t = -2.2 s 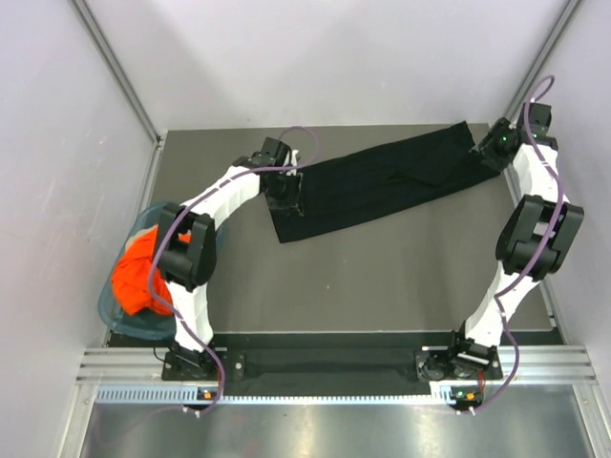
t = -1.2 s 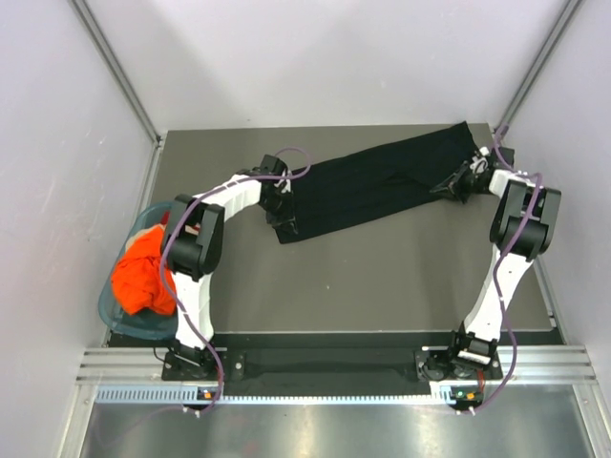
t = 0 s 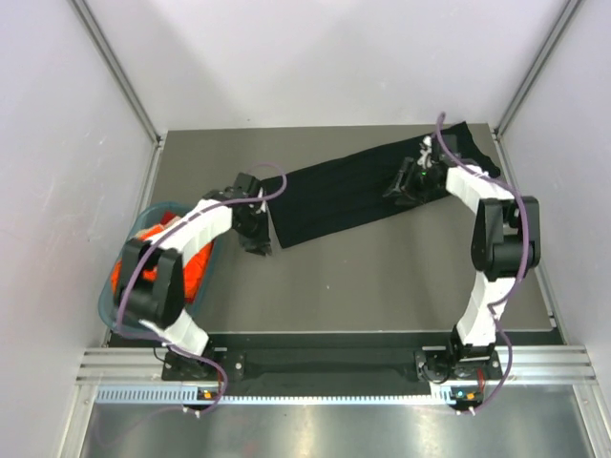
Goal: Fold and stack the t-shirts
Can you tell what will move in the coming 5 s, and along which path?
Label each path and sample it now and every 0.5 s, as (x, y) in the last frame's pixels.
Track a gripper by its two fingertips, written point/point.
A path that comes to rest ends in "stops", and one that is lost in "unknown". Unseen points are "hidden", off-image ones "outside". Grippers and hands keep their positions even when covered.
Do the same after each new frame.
black t-shirt: (377, 185) (377, 185) (377, 185) (379, 195) (383, 209) (386, 224) stops
robot's left gripper: (266, 254)/(271, 254) (244, 215)/(252, 214) (243, 225)/(250, 224) (238, 223)/(246, 223) (242, 221)/(259, 221) (271, 246)/(287, 245) (276, 266)/(291, 266) (280, 269)/(292, 269) (283, 269)/(290, 269) stops
robot's right gripper: (385, 196)/(395, 202) (303, 223)/(316, 236) (284, 240)/(292, 252) (285, 242)/(287, 245) (320, 280)/(320, 280) (370, 318)/(385, 325) (376, 254)/(396, 262) (357, 322)/(374, 327) (347, 315)/(360, 323) (350, 312)/(362, 321) (350, 325)/(350, 325)

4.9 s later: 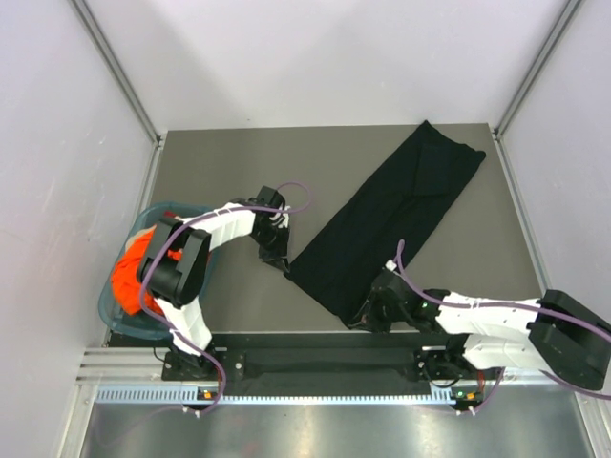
black t-shirt: (387, 226) (378, 238) (386, 223) (400, 206) (402, 205) (405, 203) (406, 202) stops
robot's left gripper: (288, 270)/(288, 270) (274, 272)/(274, 272) (291, 221)/(291, 221) (337, 186)/(337, 186) (356, 181)/(356, 181) (364, 175)/(364, 175) (368, 179)/(368, 179) (371, 174)/(371, 174) (369, 177)/(369, 177) (369, 169)/(369, 169) (371, 169)/(372, 169)
robot's right gripper: (351, 324)/(351, 324) (346, 340)/(346, 340) (377, 278)/(377, 278) (415, 246)/(415, 246) (423, 242)/(423, 242) (430, 234)/(430, 234) (430, 231)/(431, 231) (431, 230)/(431, 230) (434, 229)/(434, 229) (438, 219)/(438, 219) (439, 221)/(439, 221)

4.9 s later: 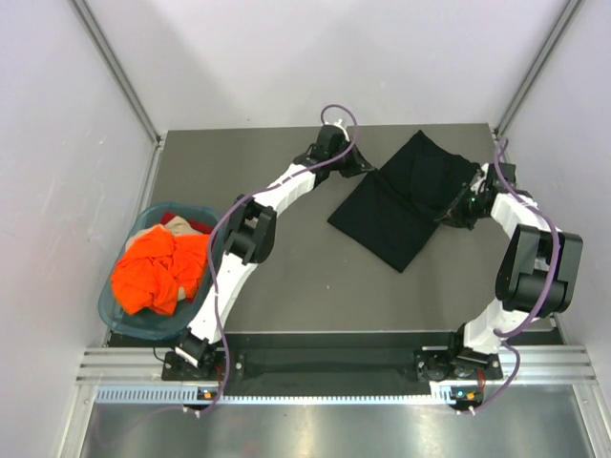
black t-shirt: (406, 198) (406, 198) (406, 198) (406, 198) (406, 198) (407, 199) (369, 218) (346, 236) (338, 243) stops
robot's left gripper: (372, 168)/(372, 168) (353, 169)/(364, 164) (317, 199)/(336, 196) (321, 215)/(336, 213) (325, 218)/(338, 215) (333, 222)/(333, 222) (307, 251)/(307, 251) (276, 297)/(288, 295) (282, 223)/(301, 222) (295, 190)/(310, 188) (307, 172)/(320, 170)
robot's right gripper: (439, 221)/(439, 221) (437, 219)/(443, 225) (433, 216)/(456, 236) (399, 258)/(413, 275) (399, 257)/(407, 270) (401, 267)/(402, 267) (384, 280)/(384, 280) (386, 299)/(395, 304) (383, 208)/(398, 214) (381, 183)/(395, 188) (378, 174)/(387, 179)

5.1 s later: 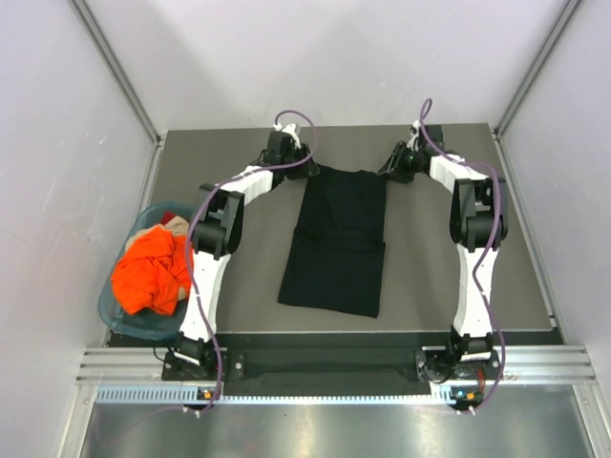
black t-shirt: (338, 243) (338, 233) stops
robot's left gripper: (308, 172)/(318, 170) (314, 163)/(314, 163) (295, 165)/(306, 161) (286, 191)/(290, 190) (321, 239)/(322, 239) (332, 224)/(334, 224) (321, 210)/(324, 209) (281, 246)/(296, 244) (275, 268)/(290, 265) (296, 258)/(298, 257) (308, 281)/(308, 280)
robot's right gripper: (378, 175)/(385, 178) (383, 171)/(383, 171) (381, 161)/(391, 169) (395, 196)/(398, 197) (370, 246)/(370, 246) (364, 229)/(364, 229) (369, 208)/(371, 209) (365, 247)/(381, 253) (369, 283)/(385, 290) (360, 273)/(366, 275) (344, 293)/(345, 293)

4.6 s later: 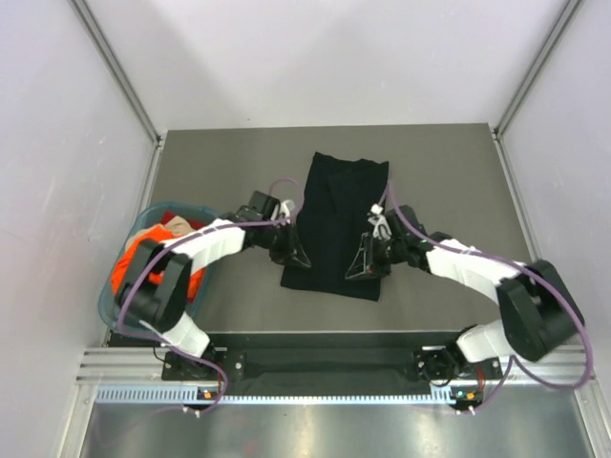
robot's left gripper: (308, 265)/(310, 264) (300, 281)/(300, 281) (300, 268)/(301, 268) (325, 285)/(326, 284) (294, 288)/(295, 288) (315, 224)/(316, 223) (306, 218)/(307, 217) (270, 224)/(282, 220) (265, 282)/(276, 277) (270, 285)/(281, 278) (268, 289)/(279, 282)
robot's right gripper: (348, 275)/(351, 276) (349, 295)/(350, 295) (362, 289)/(365, 289) (353, 289)/(355, 290) (379, 293)/(382, 294) (362, 224)/(364, 226) (372, 223)/(374, 226) (399, 210)/(415, 217) (383, 270)/(409, 283) (372, 286)/(383, 296) (372, 285)/(382, 293)

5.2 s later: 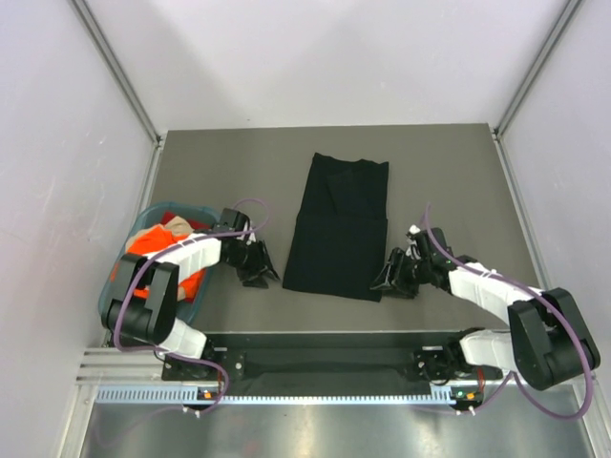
robot's left gripper: (269, 286)/(280, 280) (278, 281)/(290, 277) (282, 278)/(294, 276) (276, 279)/(289, 277) (279, 279)/(290, 276) (279, 283)/(291, 278) (279, 291)/(290, 284) (280, 292)/(290, 285) (280, 293)/(291, 285) (284, 292)/(293, 284) (293, 287)/(293, 287)

